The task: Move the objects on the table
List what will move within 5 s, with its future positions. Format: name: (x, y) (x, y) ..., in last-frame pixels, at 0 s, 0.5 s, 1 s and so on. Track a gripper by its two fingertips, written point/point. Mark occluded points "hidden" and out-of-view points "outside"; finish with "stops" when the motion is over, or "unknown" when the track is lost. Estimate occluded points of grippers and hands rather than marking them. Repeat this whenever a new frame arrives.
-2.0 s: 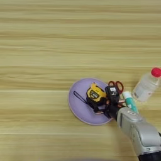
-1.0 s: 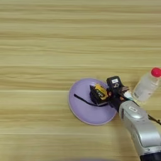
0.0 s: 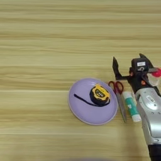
clear bottle with red cap: (146, 86) (146, 86) (146, 86) (146, 86) (146, 86) (146, 86) (146, 86) (146, 86) (144, 82) (137, 74) (130, 65)
robot gripper: (113, 56)/(140, 53) (135, 53)/(160, 54) (142, 59)/(160, 62) (140, 66)/(160, 68) (138, 72)/(160, 74) (137, 74)/(160, 75) (137, 75)/(160, 77) (137, 76)/(159, 77) (136, 73)/(154, 74) (129, 65)/(147, 65) (122, 57)/(141, 56)

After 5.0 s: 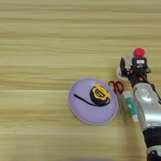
clear bottle with red cap: (130, 65) (104, 60) (85, 67) (70, 74) (63, 81) (58, 87) (57, 91) (57, 94) (56, 96) stops
robot gripper: (122, 57)/(141, 56) (95, 53)/(113, 50) (76, 62)/(94, 57) (60, 71)/(77, 63) (53, 79)/(69, 70) (48, 86)/(63, 76) (47, 89)/(63, 80) (46, 93)/(62, 83) (45, 96)/(61, 84) (44, 97)/(61, 82) (43, 96)/(60, 80)

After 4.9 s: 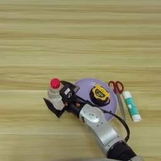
robot gripper: (44, 98)/(60, 81) (42, 91)/(59, 74) (38, 84)/(57, 66) (52, 66)/(73, 52) (81, 67)/(104, 56) (110, 68)/(135, 61) (123, 75)/(149, 70) (124, 87)/(148, 81) (124, 93)/(147, 87) (123, 97)/(146, 92) (122, 100)/(145, 94)

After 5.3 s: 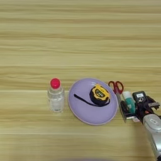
green and white glue stick: (132, 106) (131, 106) (131, 105) (134, 97) (137, 91) (135, 94) (134, 94) (132, 94) (130, 94) stops
robot gripper: (122, 101)/(144, 95) (121, 103)/(138, 99) (123, 101)/(134, 99) (128, 94)/(138, 92) (131, 88)/(140, 87) (129, 91)/(139, 89) (128, 90)/(139, 89) (125, 87)/(141, 85) (121, 80)/(142, 78) (120, 80)/(144, 76) (120, 84)/(142, 77)

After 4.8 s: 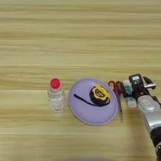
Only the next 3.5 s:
yellow and black tape measure: (100, 95) (100, 95) (100, 95) (100, 95) (100, 95) (98, 95) (95, 96) (94, 96)
green and white glue stick: (129, 94) (129, 94) (129, 94) (129, 94) (129, 94) (128, 94) (125, 94) (125, 94)
red-handled scissors: (118, 98) (118, 98) (118, 98) (118, 98) (118, 98) (116, 98) (114, 98) (113, 98)
purple plate: (93, 101) (93, 101) (93, 101) (93, 101) (93, 101) (91, 101) (88, 101) (87, 101)
robot gripper: (121, 82)/(143, 77) (118, 86)/(140, 78) (117, 87)/(138, 79) (116, 88)/(137, 80) (115, 89)/(135, 81) (113, 90)/(133, 81) (111, 92)/(130, 82) (110, 93)/(130, 82)

